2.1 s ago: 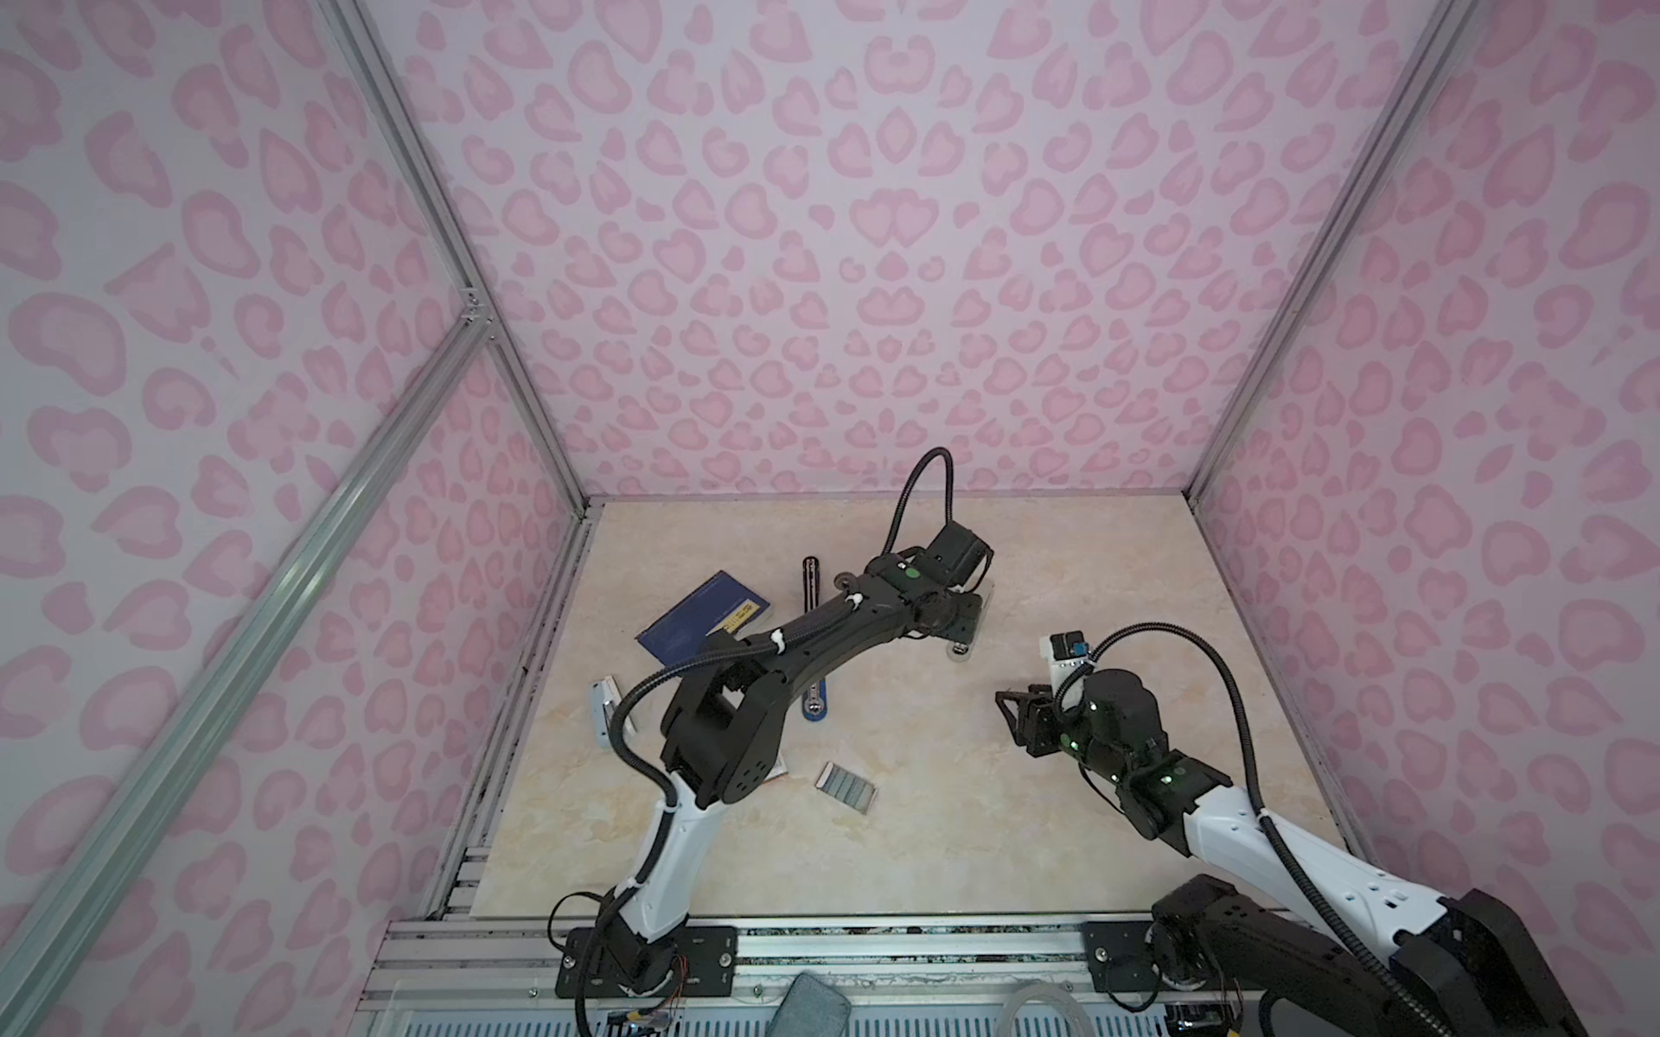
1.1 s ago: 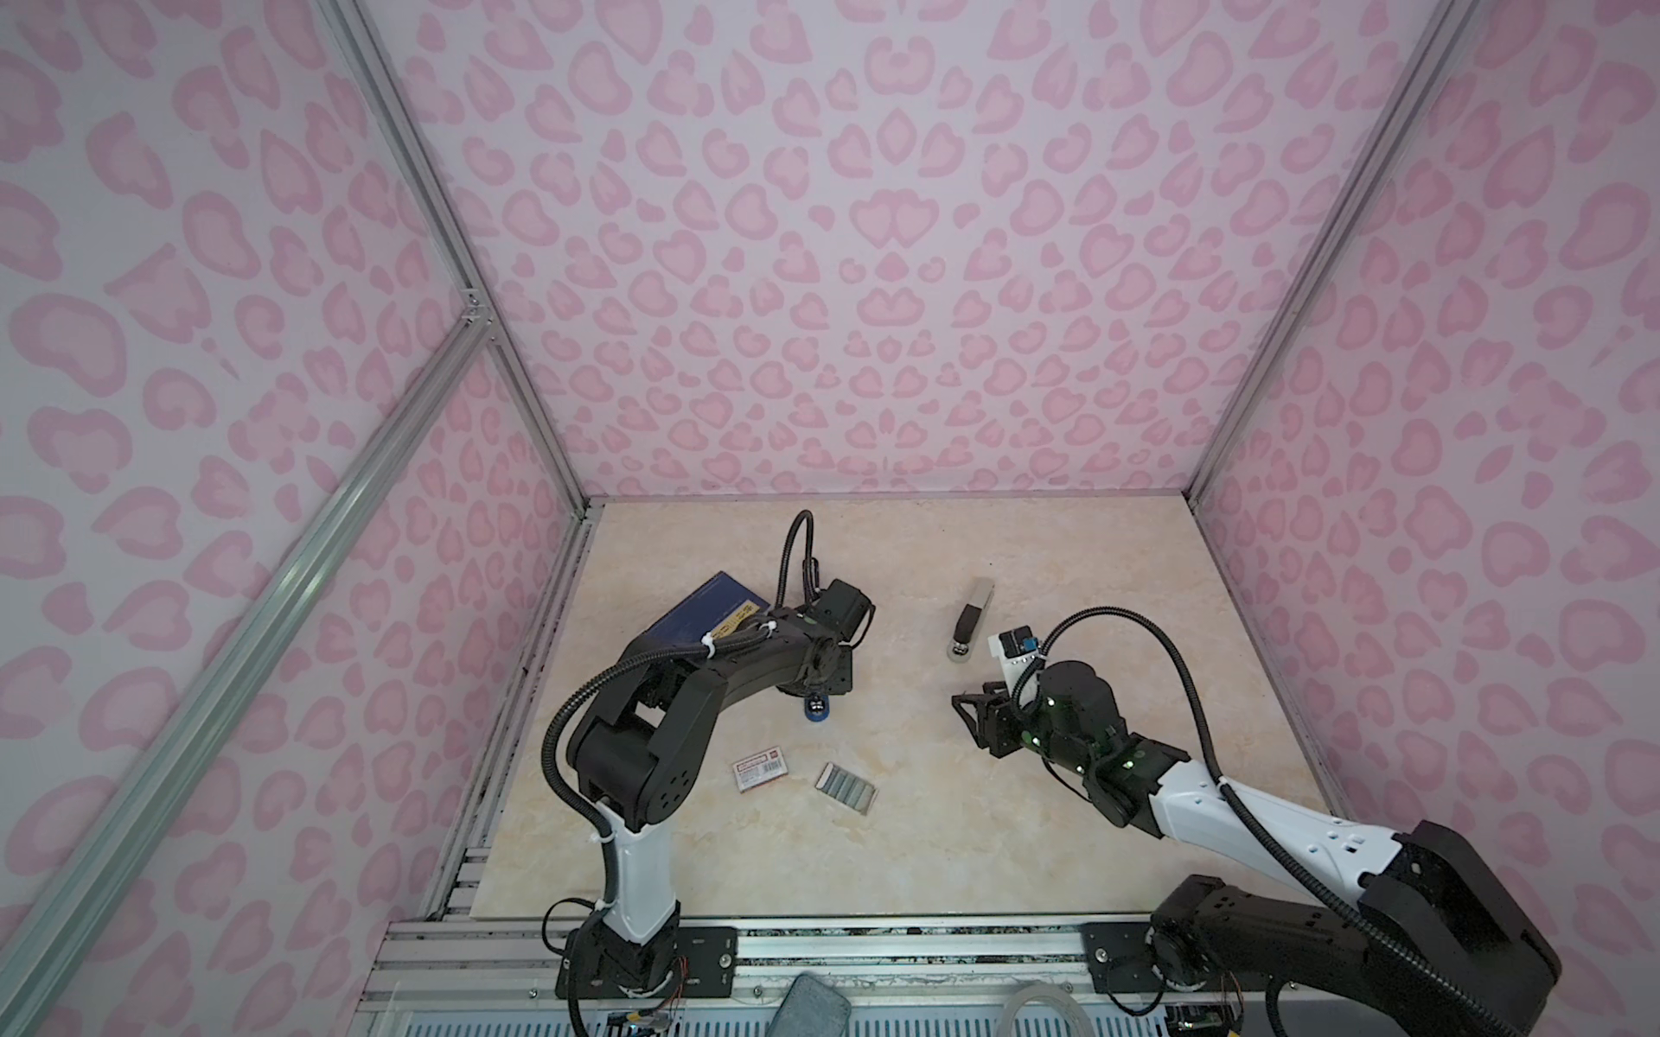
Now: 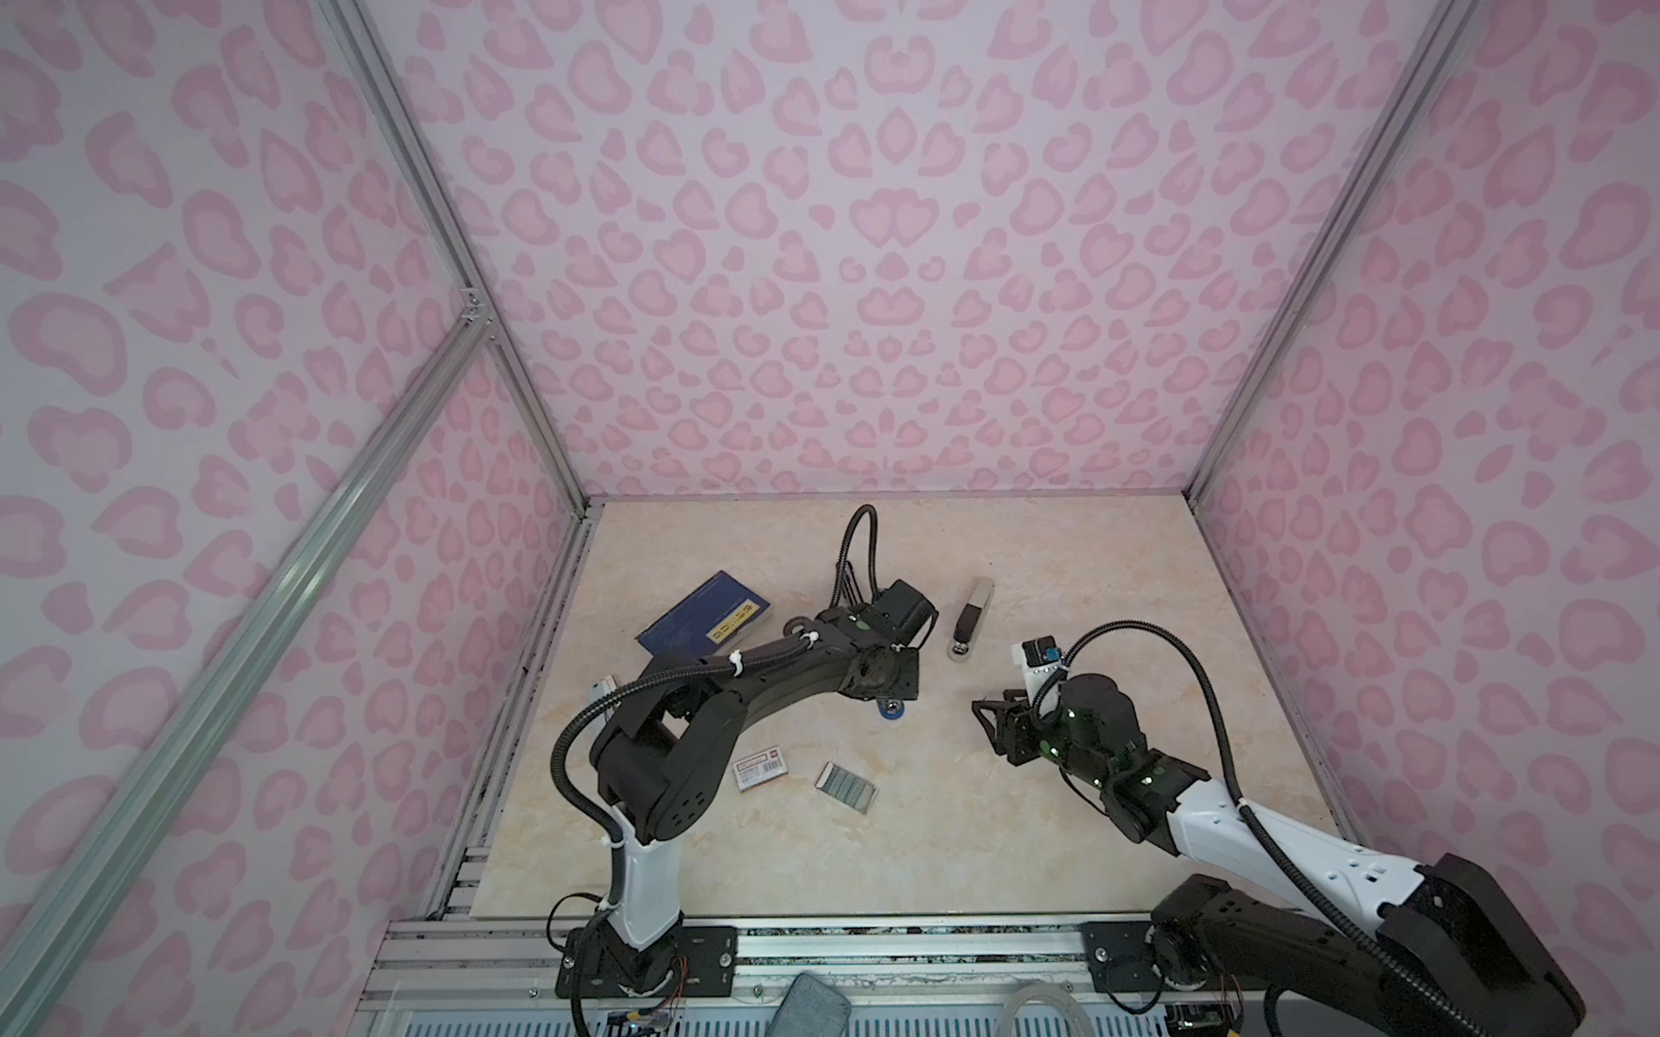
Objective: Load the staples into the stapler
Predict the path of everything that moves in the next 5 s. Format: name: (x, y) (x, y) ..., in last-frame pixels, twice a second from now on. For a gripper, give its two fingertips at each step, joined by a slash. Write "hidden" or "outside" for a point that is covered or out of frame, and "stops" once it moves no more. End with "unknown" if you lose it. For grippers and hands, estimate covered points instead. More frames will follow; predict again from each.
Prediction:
staple strip: (853, 791) (853, 791) hidden hidden hidden hidden hidden (859, 677) (881, 650) (893, 649) (897, 651)
robot's left gripper: (876, 682)/(908, 683) (843, 725)/(859, 727) (853, 777)/(862, 779) (860, 789)/(871, 792) (858, 790)/(868, 794) (856, 798)/(863, 800) (862, 792)/(863, 792) (862, 710)/(863, 710) (883, 657)/(883, 657) (893, 658)/(893, 658) (897, 660)/(897, 661)
robot's right gripper: (973, 706)/(1002, 696) (945, 713)/(965, 701) (931, 767)/(946, 753) (938, 769)/(953, 756) (940, 769)/(956, 756) (941, 769)/(957, 756) (944, 762)/(961, 750) (962, 693)/(980, 688) (931, 624)/(940, 622) (911, 630)/(910, 621) (902, 639)/(898, 631)

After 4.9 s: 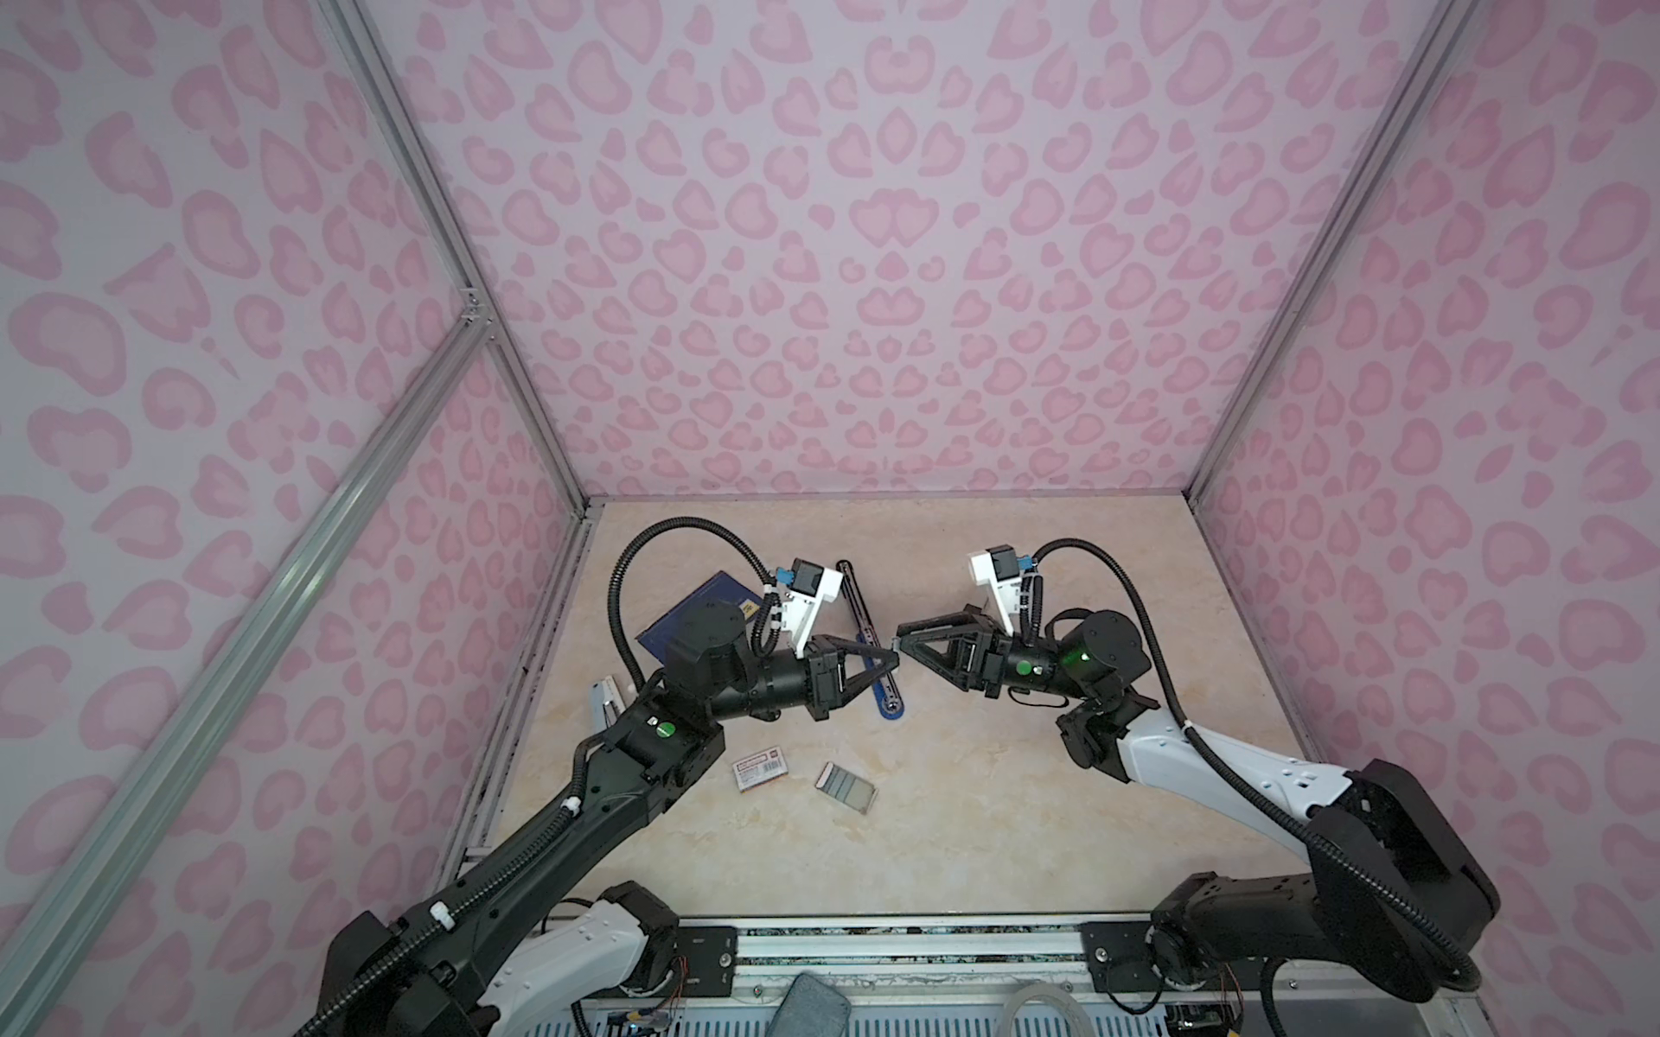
robot's left gripper: (896, 660)/(897, 660) (896, 662)/(897, 662) (896, 664)/(896, 664) (893, 661)/(899, 666) (861, 656)/(877, 663) (790, 696)/(822, 689) (781, 715)/(817, 708) stops
robot's right gripper: (903, 640)/(899, 631) (899, 644)/(894, 636) (896, 644)/(893, 641) (895, 645)/(893, 643) (917, 625)/(917, 623) (904, 628)/(908, 627) (882, 638)/(888, 636) (869, 626)/(874, 625) stops

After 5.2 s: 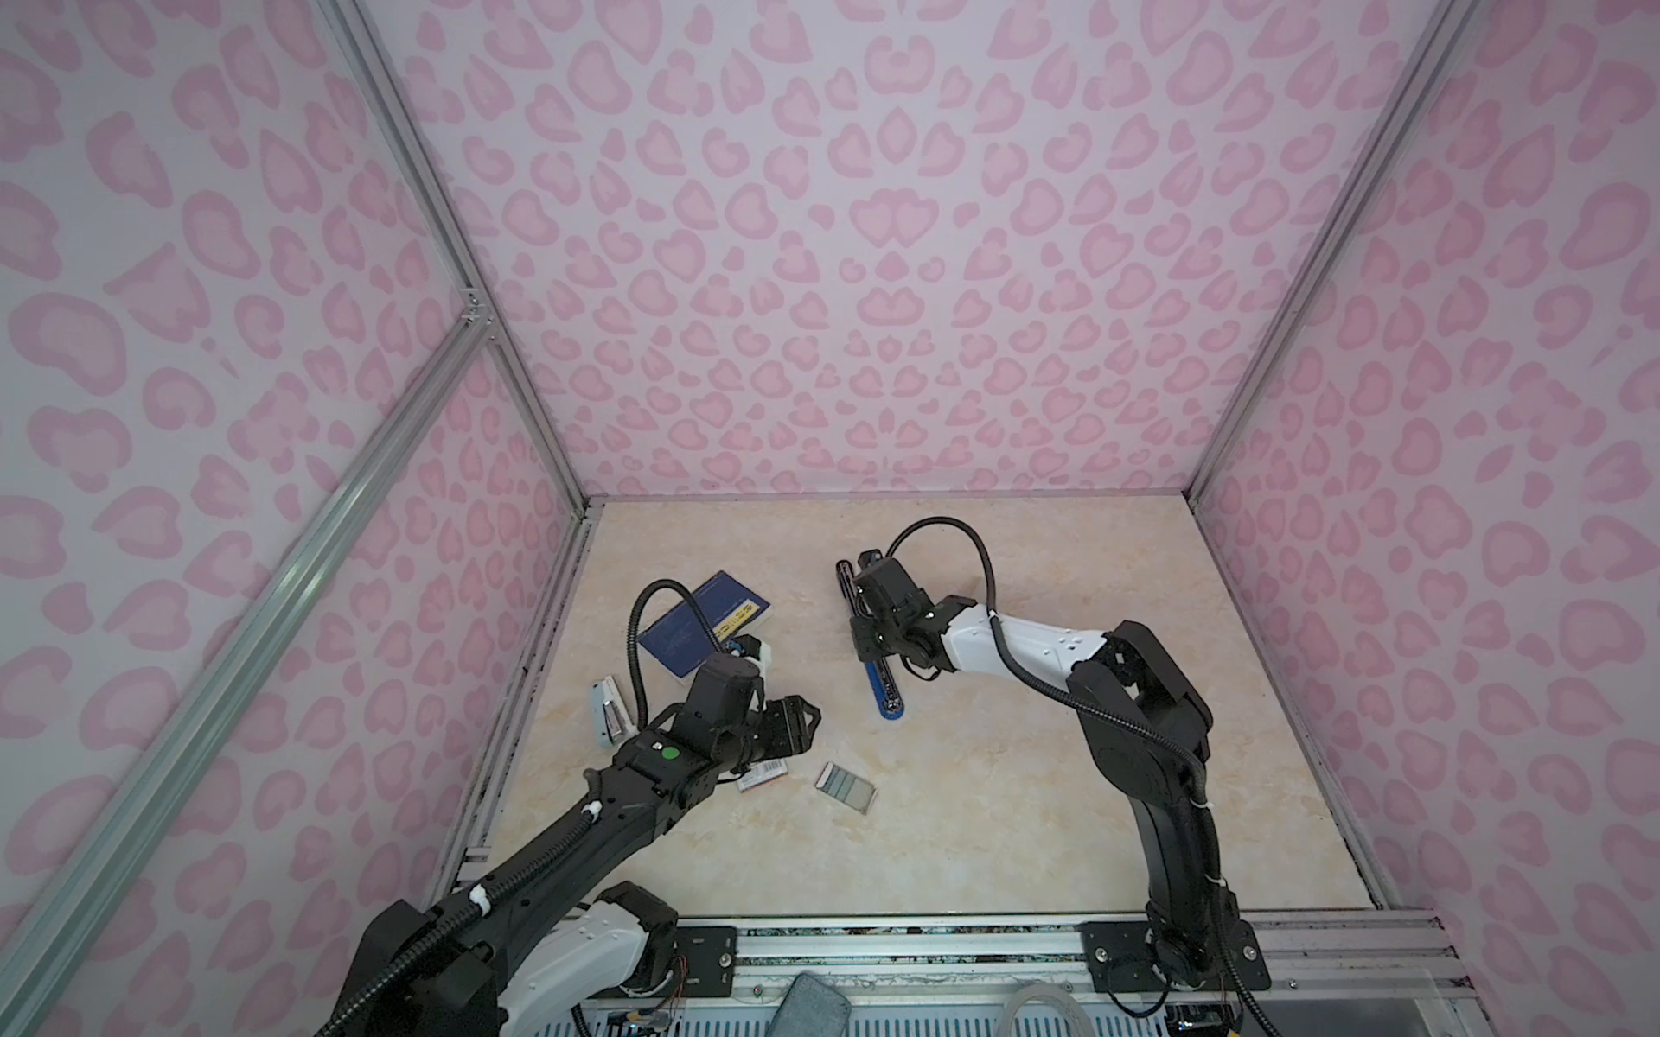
robot's right gripper: (866, 628)/(871, 627) (868, 638)/(874, 636) (865, 635)/(882, 630) (852, 628)/(871, 622) (852, 639)/(871, 633) (859, 651)/(877, 645) (868, 667)/(885, 661) (867, 656)/(888, 649) (853, 642)/(874, 635) (860, 653)/(878, 647) (873, 674)/(891, 667)

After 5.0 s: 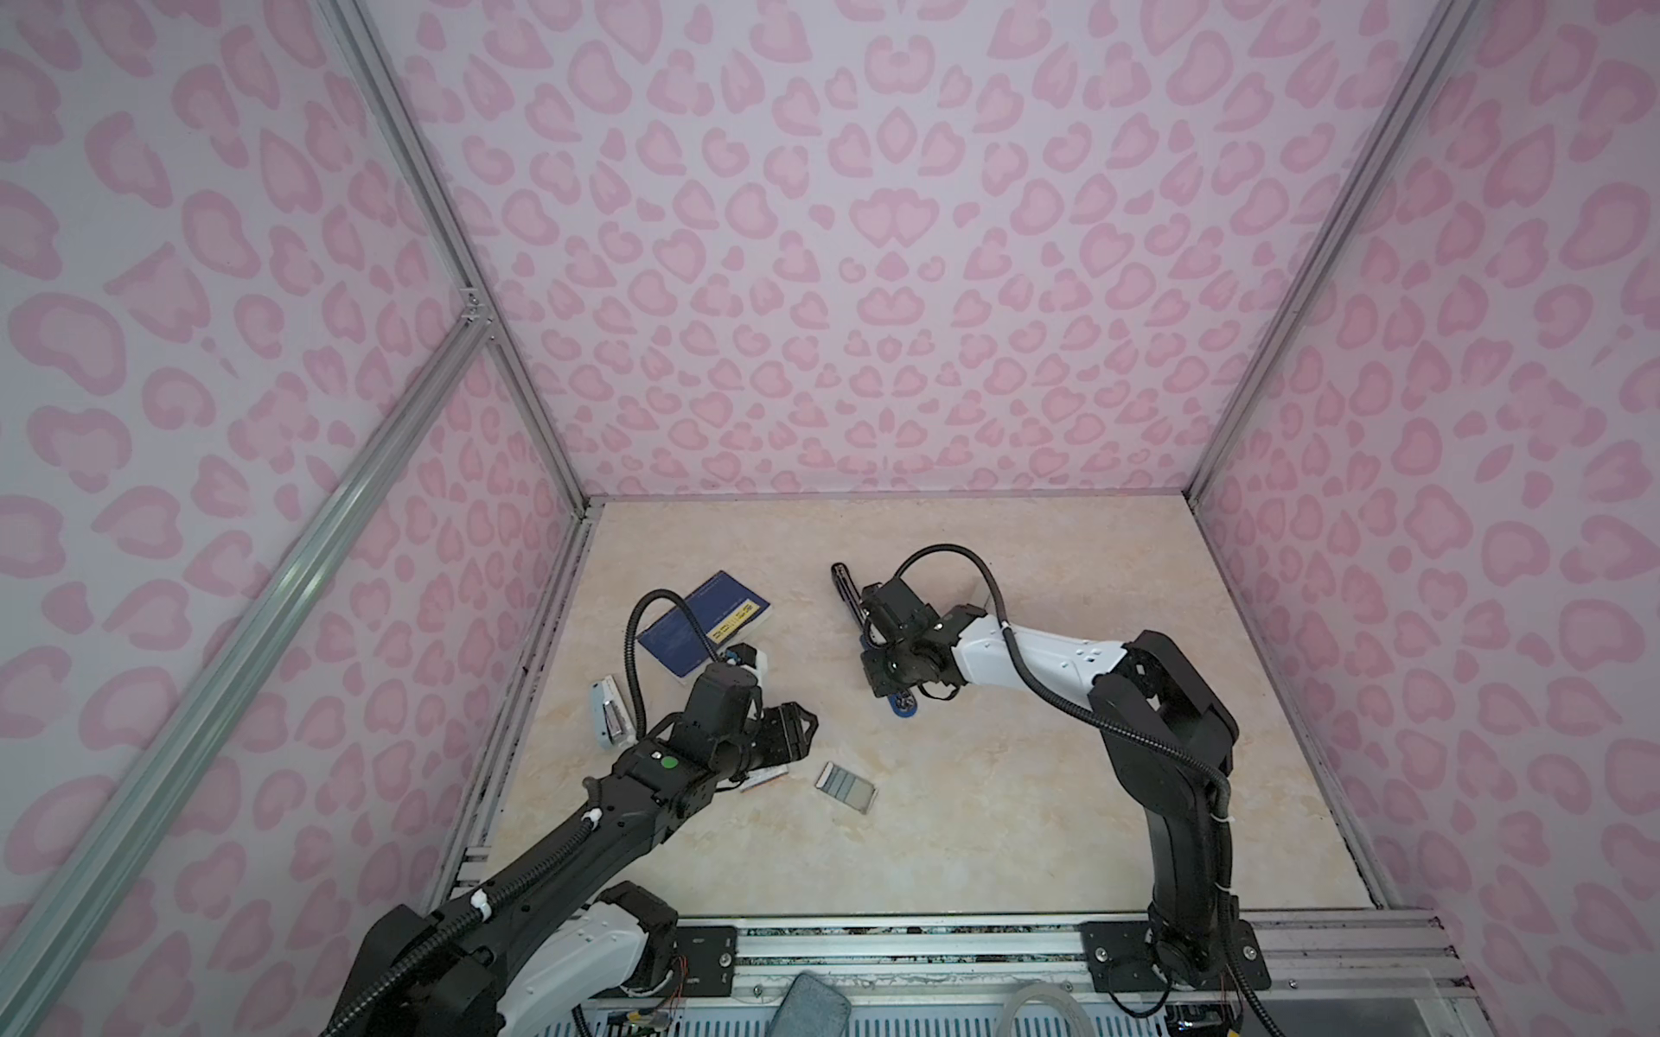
staple strip: hidden hidden hidden hidden hidden (890, 677) hidden hidden (838, 682) stops
robot's left gripper: (781, 730)/(815, 722) (781, 730)/(815, 722) (780, 731)/(815, 723) (781, 733)/(815, 725) (781, 732)/(815, 724) (782, 730)/(816, 722) (779, 727)/(813, 719) (761, 712)/(800, 702) (785, 661)/(828, 654) (845, 610)/(885, 612) (863, 618)/(890, 625)
robot's right gripper: (873, 674)/(891, 667) (857, 646)/(876, 639) (859, 653)/(877, 646) (871, 671)/(887, 664) (881, 690)/(898, 683) (894, 686)/(915, 678) (863, 717)/(885, 709) (810, 708)/(830, 699) (892, 672)/(916, 666) (924, 656)/(946, 655) (914, 646)/(933, 646)

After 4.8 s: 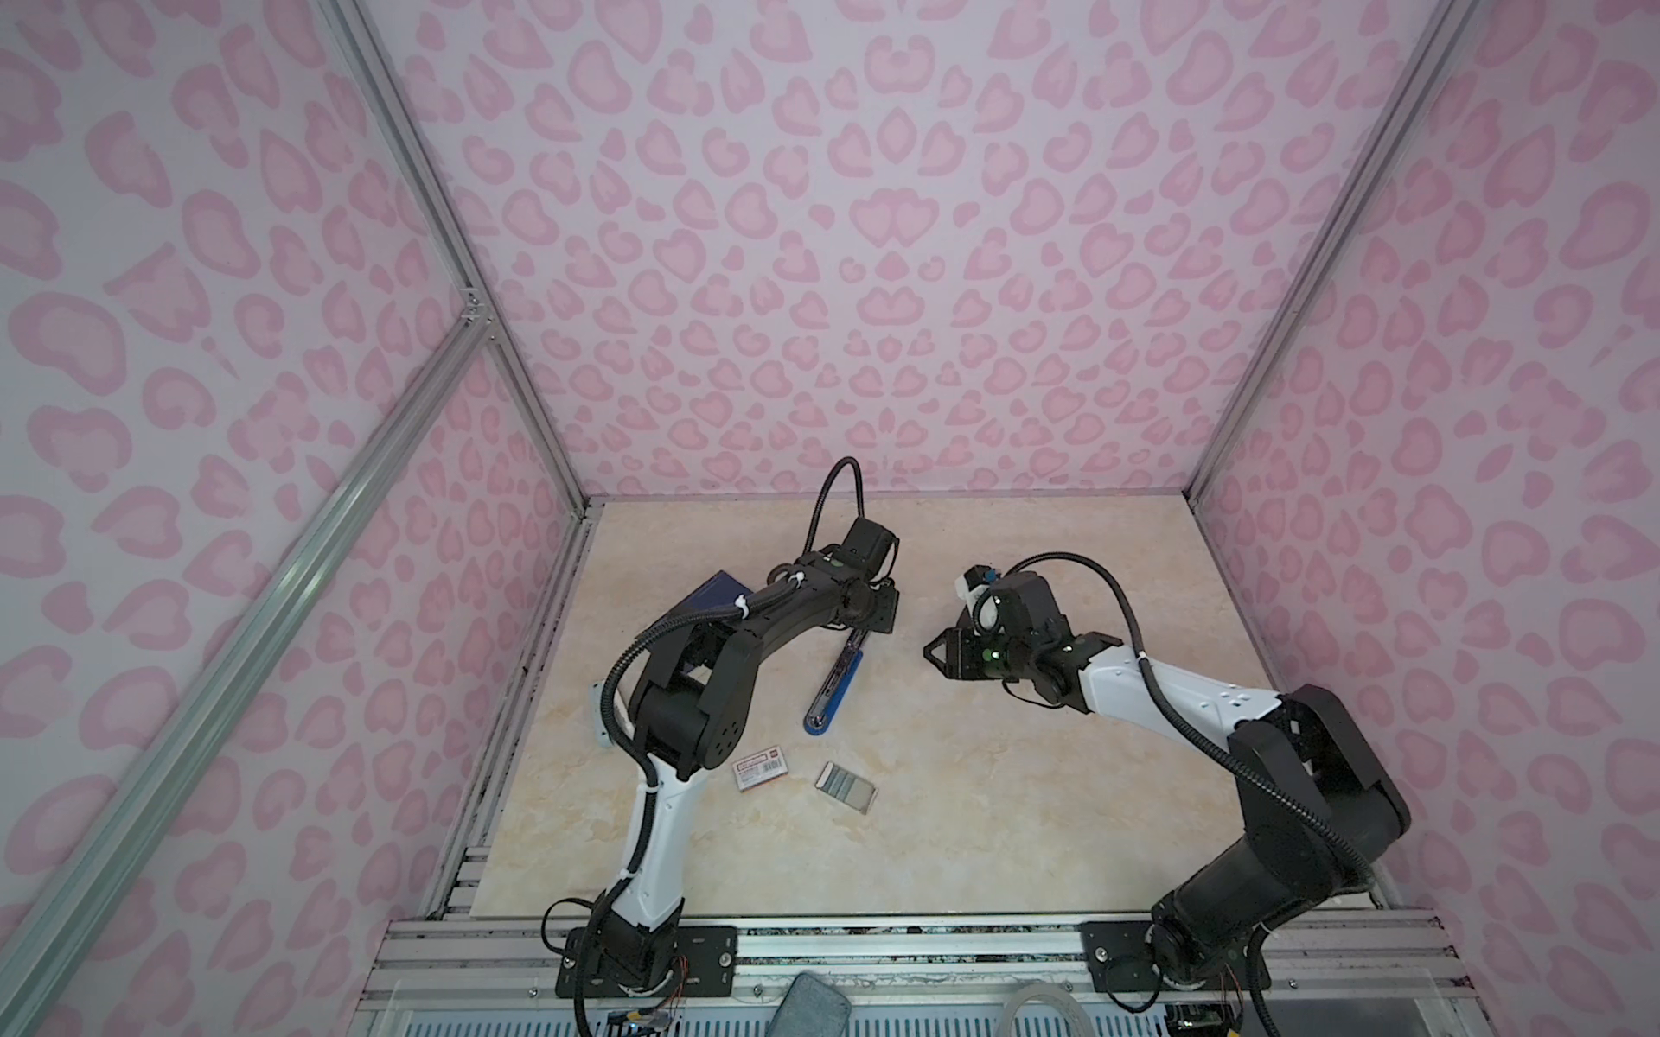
robot's left gripper: (858, 611)/(891, 617) (870, 621)/(886, 626) (878, 634)/(891, 639) (879, 637)/(892, 642) (881, 637)/(894, 642) (886, 638)/(898, 643) (885, 630)/(907, 639) (842, 652)/(866, 659) (788, 728)/(813, 732) stops
robot's right gripper: (926, 651)/(947, 651) (903, 651)/(922, 653) (926, 636)/(945, 640) (914, 613)/(936, 624) (899, 593)/(917, 607) (896, 590)/(907, 600) stops

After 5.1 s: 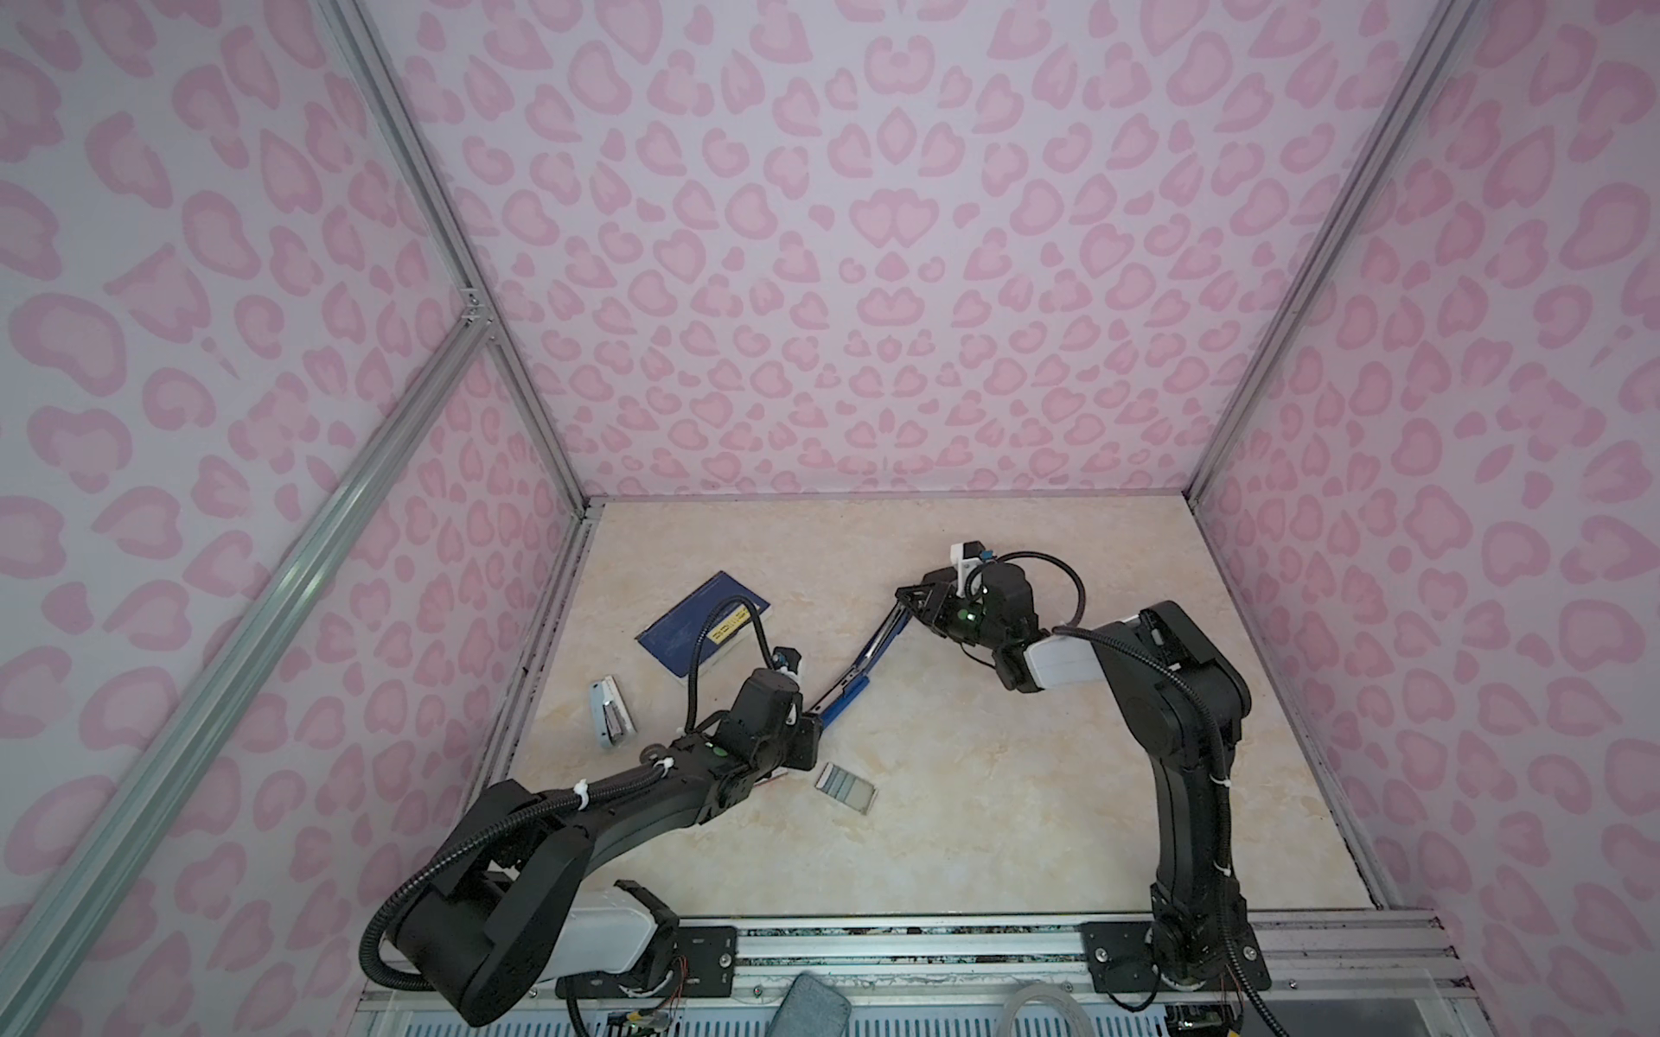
blue stapler: (859, 671) (861, 674) (864, 674) (857, 679) (851, 683) (845, 688) (840, 691) (836, 690) (831, 692) (832, 690) (840, 671)
robot's left gripper: (793, 722)/(821, 726) (808, 732)/(822, 735) (814, 736)/(825, 739) (810, 734)/(821, 738) (811, 723)/(822, 727) (811, 716)/(822, 720) (812, 712)/(823, 716) (816, 699)/(827, 703) (819, 691)/(830, 694) (815, 693)/(825, 695) (830, 698)/(840, 701)
robot's right gripper: (898, 592)/(904, 598) (897, 590)/(903, 595) (892, 585)/(899, 589) (875, 588)/(885, 588) (856, 598)/(868, 594) (837, 616)/(850, 608) (832, 624)/(846, 616) (827, 638)/(843, 627) (812, 658)/(829, 647) (844, 656)/(861, 647) (906, 668)/(924, 663)

